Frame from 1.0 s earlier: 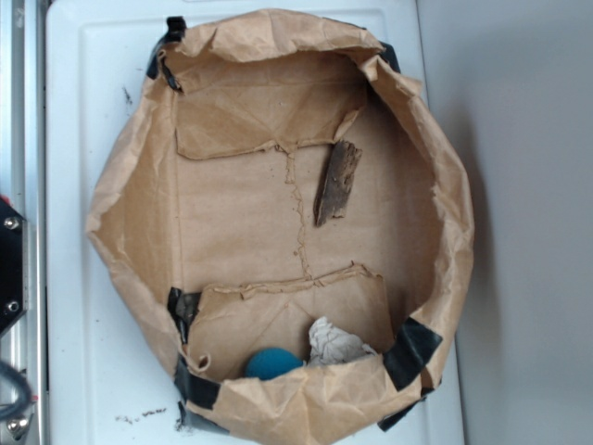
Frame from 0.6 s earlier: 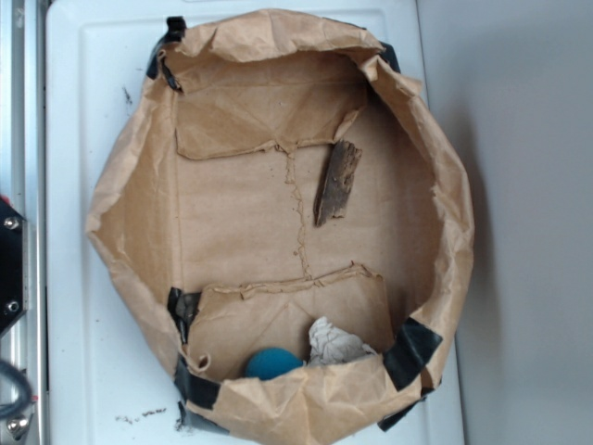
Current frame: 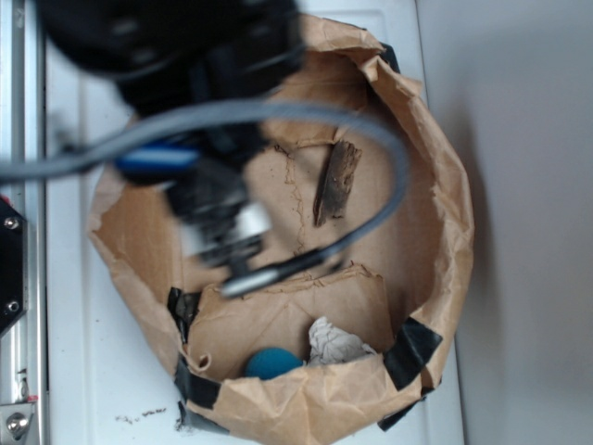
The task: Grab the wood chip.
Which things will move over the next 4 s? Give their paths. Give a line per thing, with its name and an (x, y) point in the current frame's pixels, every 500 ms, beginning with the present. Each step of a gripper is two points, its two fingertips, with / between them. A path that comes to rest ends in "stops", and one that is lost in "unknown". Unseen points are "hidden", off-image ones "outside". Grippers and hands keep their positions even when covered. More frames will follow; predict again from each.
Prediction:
black robot gripper: (185, 221)/(248, 200) (236, 183)/(300, 167) (273, 197)/(325, 170) (305, 200)/(346, 165) (317, 189)/(356, 156) (325, 183)/(365, 151) (319, 195)/(363, 167) (323, 195)/(354, 176) (301, 202)/(326, 185)

